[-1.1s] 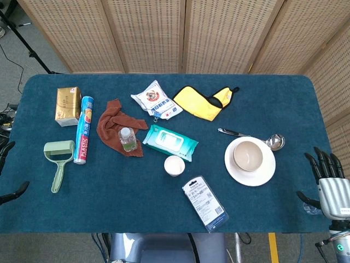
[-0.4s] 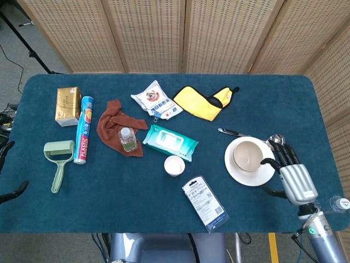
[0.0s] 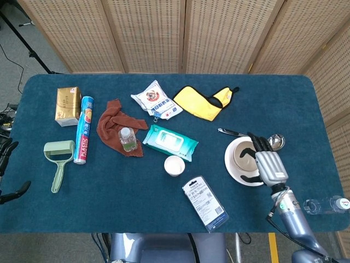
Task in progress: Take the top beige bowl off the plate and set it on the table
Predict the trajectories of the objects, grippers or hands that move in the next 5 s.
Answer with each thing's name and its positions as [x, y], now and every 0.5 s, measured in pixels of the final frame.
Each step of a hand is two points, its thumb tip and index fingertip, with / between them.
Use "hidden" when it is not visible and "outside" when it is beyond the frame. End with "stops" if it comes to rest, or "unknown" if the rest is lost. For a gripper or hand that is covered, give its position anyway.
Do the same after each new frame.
beige bowl: [248, 156] [248, 156] [248, 156] [248, 156] [248, 156] [248, 155] [243, 151] [241, 146] [247, 157] [256, 178] [259, 189]
right robot hand: [241, 176]/[241, 157] [230, 174]/[231, 158] [233, 171]/[235, 159] [237, 170]/[239, 161] [239, 170]/[240, 161] [241, 169]/[242, 162] [242, 164]/[241, 160] [245, 161]/[244, 158] [254, 174]/[252, 170] [265, 194]/[263, 190] [269, 205]/[266, 202]

